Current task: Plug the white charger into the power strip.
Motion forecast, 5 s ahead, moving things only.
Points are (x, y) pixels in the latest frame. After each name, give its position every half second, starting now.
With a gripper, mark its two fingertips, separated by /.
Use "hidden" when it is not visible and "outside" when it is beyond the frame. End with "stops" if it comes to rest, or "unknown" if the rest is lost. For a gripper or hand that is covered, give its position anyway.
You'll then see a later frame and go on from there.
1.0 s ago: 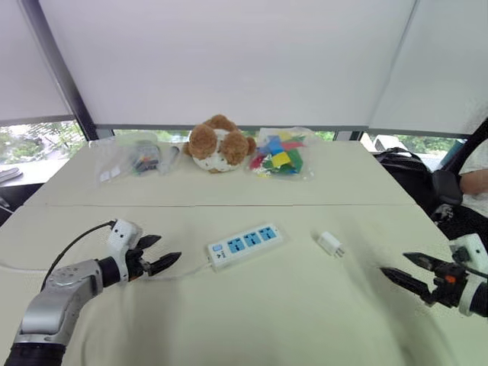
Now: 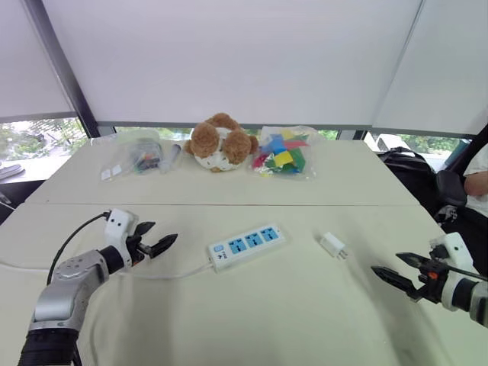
white power strip with blue sockets: (246, 246) (246, 246) (246, 246) (253, 252) (258, 262) (260, 266) (264, 267) (268, 267) (272, 267) stops
white charger: (333, 245) (331, 245) (332, 245) (334, 245) (337, 247) (340, 248) (344, 250) (348, 252) (347, 252) (343, 253) (319, 223)
left gripper: (178, 233)/(156, 222) (195, 246)/(180, 226) (227, 265)/(217, 239) (230, 270)/(220, 244) (230, 278)/(226, 249) (231, 280)/(229, 252) (234, 281)/(232, 252) (239, 281)/(236, 252) (244, 282)/(239, 254) stops
right gripper: (371, 266)/(395, 254) (353, 264)/(373, 248) (329, 262)/(345, 241) (333, 260)/(348, 240) (339, 262)/(355, 242) (347, 243)/(361, 225) (348, 241)/(354, 230) (344, 246)/(345, 237) (342, 250)/(342, 240) (339, 252)/(339, 242) (318, 225)/(321, 213)

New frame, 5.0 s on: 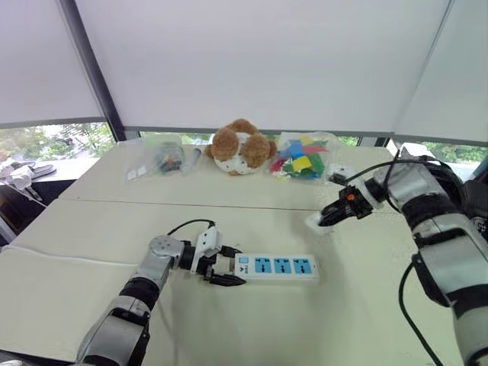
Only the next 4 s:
white power strip with blue sockets: (276, 268) (274, 271) (270, 272) (267, 272) (262, 274) (259, 274) (260, 276) (262, 277) (265, 274)
white charger: (319, 223) (305, 232) (299, 245) (294, 256) (291, 261) (287, 261) (288, 263) (290, 264) (294, 262)
left gripper: (247, 281)/(243, 253) (244, 282)/(241, 254) (239, 283)/(238, 254) (236, 283)/(236, 255) (231, 284)/(231, 256) (229, 286)/(228, 258) (230, 287)/(230, 259) stops
right gripper: (318, 225)/(321, 213) (305, 234)/(311, 222) (299, 248)/(307, 237) (294, 260)/(303, 249) (291, 265)/(298, 253) (288, 266)/(295, 252) (289, 268)/(296, 254) (290, 269)/(297, 255) (321, 278)/(323, 250)

